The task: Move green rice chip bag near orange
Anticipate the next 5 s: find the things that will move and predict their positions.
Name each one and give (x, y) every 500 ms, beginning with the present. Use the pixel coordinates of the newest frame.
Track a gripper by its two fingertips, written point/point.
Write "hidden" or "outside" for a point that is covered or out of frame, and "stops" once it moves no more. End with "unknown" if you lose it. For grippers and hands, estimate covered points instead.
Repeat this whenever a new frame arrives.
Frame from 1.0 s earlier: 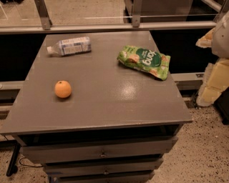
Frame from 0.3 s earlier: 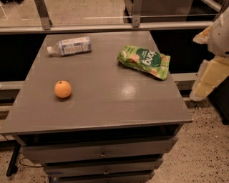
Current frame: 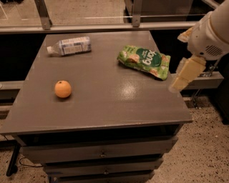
green rice chip bag: (145, 62) (145, 62) (145, 62) (145, 62) (145, 61) (144, 60) (140, 59) (129, 69) (117, 81) (106, 87) (99, 89)
robot gripper with yellow fingers: (172, 90)/(178, 38) (148, 78)/(161, 36) (132, 70)/(148, 36) (130, 69)/(145, 39) (132, 65)/(144, 45) (134, 61)/(141, 49) (133, 57)/(136, 50) (123, 68)/(125, 57) (112, 81)/(112, 66) (100, 89)/(100, 74) (92, 91)/(92, 75)

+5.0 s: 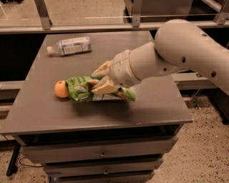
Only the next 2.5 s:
robot gripper with yellow fingers: (92, 91)/(92, 75) (92, 89)/(92, 74) (93, 88)/(93, 73) (96, 100)/(96, 62) (107, 102)/(107, 54) (116, 99)/(116, 52)

